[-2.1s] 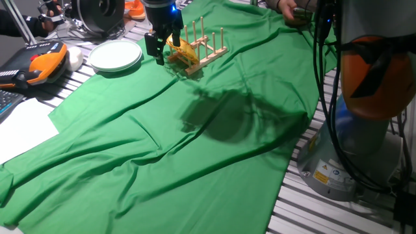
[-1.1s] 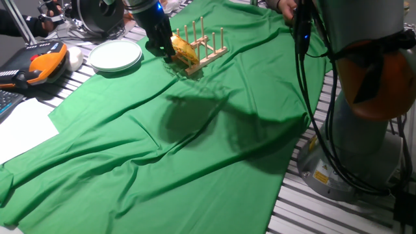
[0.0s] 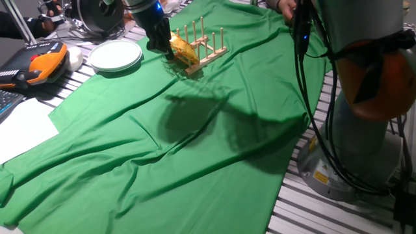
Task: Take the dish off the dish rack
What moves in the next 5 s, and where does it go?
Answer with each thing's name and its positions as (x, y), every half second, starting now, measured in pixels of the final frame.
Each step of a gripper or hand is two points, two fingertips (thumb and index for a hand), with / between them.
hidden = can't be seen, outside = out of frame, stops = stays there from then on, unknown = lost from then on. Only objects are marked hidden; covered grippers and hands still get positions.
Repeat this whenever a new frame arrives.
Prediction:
hand on the left: (51, 13)/(60, 9) (50, 14)/(60, 9) (42, 18)/(60, 9) (41, 22)/(60, 9) (35, 18)/(48, 7) (27, 13)/(33, 5) (26, 13)/(33, 5) (21, 11)/(30, 5) (20, 9)/(29, 4) (21, 7)/(31, 3) (21, 6)/(31, 2)
gripper: (170, 57)/(170, 57) (170, 57)/(170, 57) (170, 57)/(170, 57) (170, 57)/(170, 57) (170, 57)/(170, 57) (170, 57)/(170, 57) (169, 57)/(170, 55) (159, 56)/(165, 44) (155, 53)/(162, 39) (155, 45)/(161, 32) (154, 40)/(159, 27)

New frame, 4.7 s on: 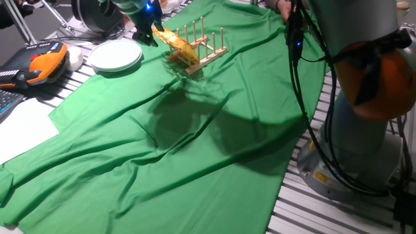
yellow wicker dish: (176, 45) (176, 45) (176, 45) (177, 46) (176, 44) (177, 42) (178, 42) (178, 39) (177, 32) (171, 40) (164, 58)
wooden dish rack: (198, 49) (198, 49) (198, 49) (198, 49) (198, 48) (196, 46) (194, 50) (193, 54) (191, 56) stops
gripper: (155, 43)/(161, 30) (154, 40)/(159, 27) (155, 40)/(159, 28) (157, 40)/(161, 28) (162, 34)/(164, 25) (163, 31)/(164, 28) (164, 25)/(164, 23) (165, 18)/(165, 15) (162, 8)/(162, 6) (159, 9)/(159, 7) (157, 32)/(158, 30)

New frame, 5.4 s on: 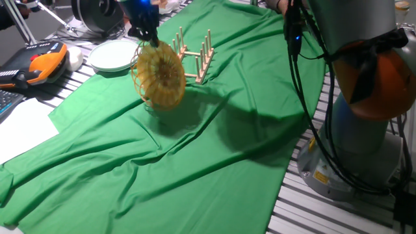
yellow wicker dish: (158, 75) (167, 92) (169, 92) stops
hand on the left: (23, 12)/(35, 8) (24, 14)/(36, 12) (24, 11)/(37, 11) (24, 7)/(37, 10) (25, 5)/(38, 11) stops
gripper: (155, 45)/(156, 43) (153, 60)/(159, 54) (150, 55)/(158, 43) (155, 51)/(158, 48) (160, 54)/(160, 54) (160, 55)/(160, 55) (159, 54)/(159, 54) stops

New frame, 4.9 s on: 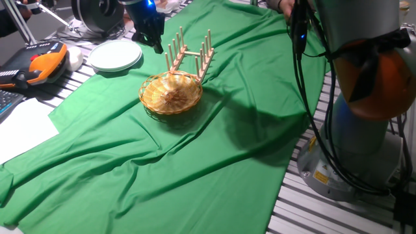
gripper: (159, 51)/(159, 51) (159, 51)/(159, 51) (158, 53)/(160, 51) (160, 53)/(160, 53) (160, 54)/(160, 54) (159, 55)/(159, 55) (159, 56)/(159, 56) (159, 57)/(159, 57) stops

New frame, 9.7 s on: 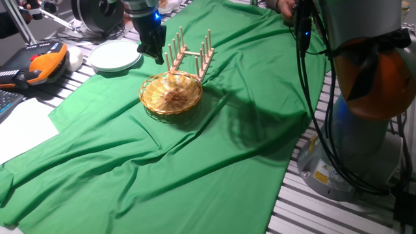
hand on the right: (294, 5)/(290, 18) (294, 5)/(290, 18) (295, 9)/(291, 24) (296, 12)/(292, 26) (296, 12)/(292, 27) (296, 12)/(292, 27) (296, 12)/(292, 27) (295, 12)/(291, 28) (293, 12)/(290, 27) (291, 12)/(288, 26) (290, 10)/(286, 20)

